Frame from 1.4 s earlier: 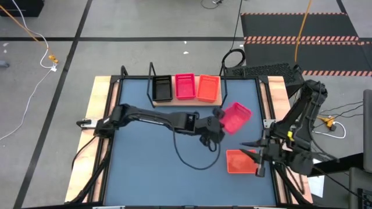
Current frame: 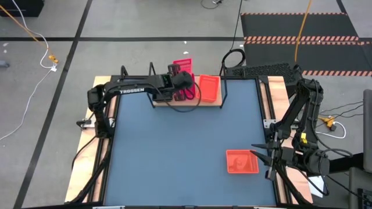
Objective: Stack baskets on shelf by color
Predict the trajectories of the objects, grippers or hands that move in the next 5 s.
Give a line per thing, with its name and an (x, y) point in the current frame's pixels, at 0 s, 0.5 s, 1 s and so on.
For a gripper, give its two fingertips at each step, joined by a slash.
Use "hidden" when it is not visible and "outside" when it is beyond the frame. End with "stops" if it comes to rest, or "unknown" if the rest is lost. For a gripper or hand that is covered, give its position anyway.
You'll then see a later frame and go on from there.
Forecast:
pink plastic basket: (184, 71) (184, 74) (184, 76) (185, 78) (185, 81) (185, 83) stops
orange plastic basket: (242, 161) (242, 161) (242, 161) (242, 161) (242, 161) (242, 161) (242, 161) (240, 161) (234, 149) (220, 128) (211, 95)
robot's left gripper: (182, 78)/(182, 78) (185, 84)/(185, 84) (186, 88)/(186, 88) (185, 88)/(185, 89) (185, 86)/(187, 94) (209, 126)/(205, 133) (226, 158)/(221, 161) (232, 165)/(227, 168) (225, 160)/(225, 160) (212, 143)/(211, 143) (205, 103)/(205, 103)

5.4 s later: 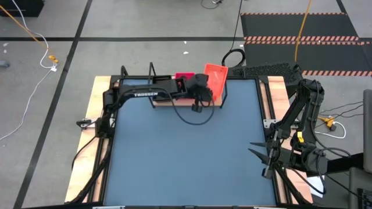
orange plastic basket: (213, 81) (210, 83) stops
robot's left gripper: (211, 93)/(211, 93) (206, 96)/(206, 97) (206, 94)/(206, 97) (208, 94)/(207, 102) (206, 107)/(204, 114) (205, 97)/(205, 104) (212, 101)/(211, 108) (206, 106)/(206, 114) (163, 105)/(163, 106) (140, 104)/(140, 105) (138, 103)/(138, 103)
robot's right gripper: (250, 147)/(251, 142) (250, 147)/(251, 142) (250, 147)/(251, 142) (250, 147)/(251, 142) (250, 148)/(251, 143) (249, 146)/(250, 142) (249, 146)/(250, 142) (234, 144)/(235, 140) (230, 133)/(230, 131) (248, 120)/(248, 120) (242, 123)/(242, 123)

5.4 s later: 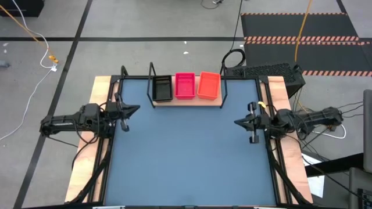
robot's left gripper: (140, 106)/(140, 107) (142, 110)/(142, 110) (143, 110)/(144, 110) (145, 112)/(145, 113) stops

